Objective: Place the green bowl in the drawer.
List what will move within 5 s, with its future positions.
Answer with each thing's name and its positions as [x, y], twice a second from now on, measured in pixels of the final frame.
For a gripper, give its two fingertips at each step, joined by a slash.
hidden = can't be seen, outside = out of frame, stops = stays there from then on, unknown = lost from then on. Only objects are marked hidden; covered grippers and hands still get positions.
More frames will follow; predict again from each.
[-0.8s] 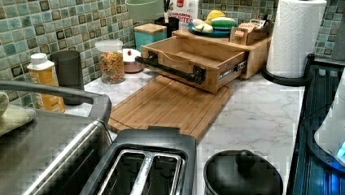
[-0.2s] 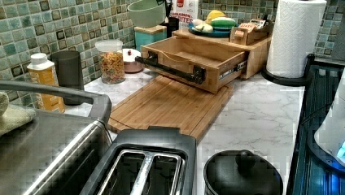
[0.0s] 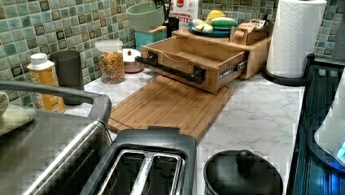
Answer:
green bowl: [146, 17] [156, 21] [170, 25] [185, 28] [184, 33] [184, 37] [187, 45] [191, 53] [194, 59] [196, 61] [196, 61]
black robot gripper: [158, 8]/[162, 10] [169, 20]/[173, 22] [183, 28]/[186, 30] [197, 31]/[199, 33] [196, 37]/[198, 39] [195, 42]/[197, 44] [198, 49]/[201, 51] [201, 57]/[205, 59] [204, 62]/[208, 64] [196, 62]/[214, 65] [193, 61]/[212, 65]

